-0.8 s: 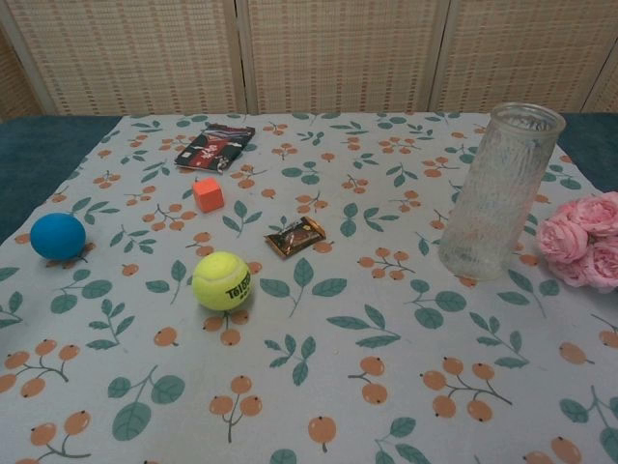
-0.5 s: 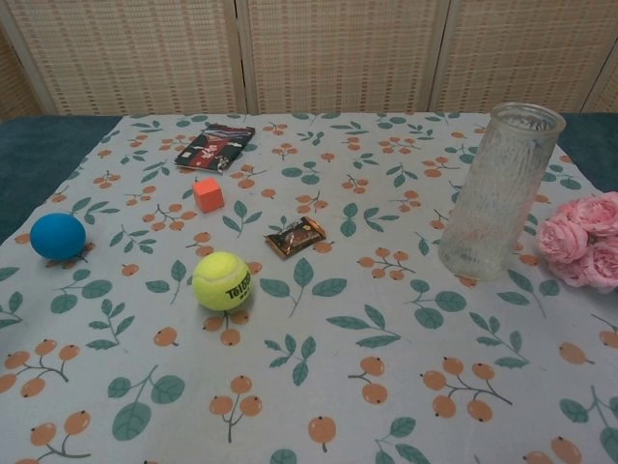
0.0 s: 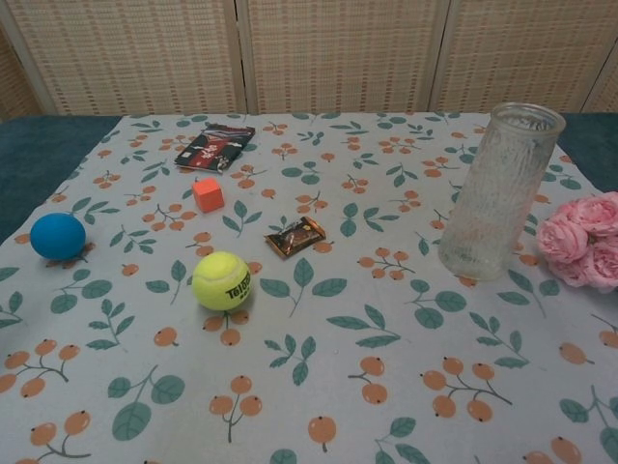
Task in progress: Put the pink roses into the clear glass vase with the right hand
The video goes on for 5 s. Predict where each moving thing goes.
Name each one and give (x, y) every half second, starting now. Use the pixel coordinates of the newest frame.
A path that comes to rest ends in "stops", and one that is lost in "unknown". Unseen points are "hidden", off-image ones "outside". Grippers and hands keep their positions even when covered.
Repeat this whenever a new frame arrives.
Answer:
bouquet of pink roses: (585, 242) (585, 242) (591, 263) (598, 193) hidden (601, 39) (600, 37) (588, 31) (572, 32) (563, 51) (546, 63)

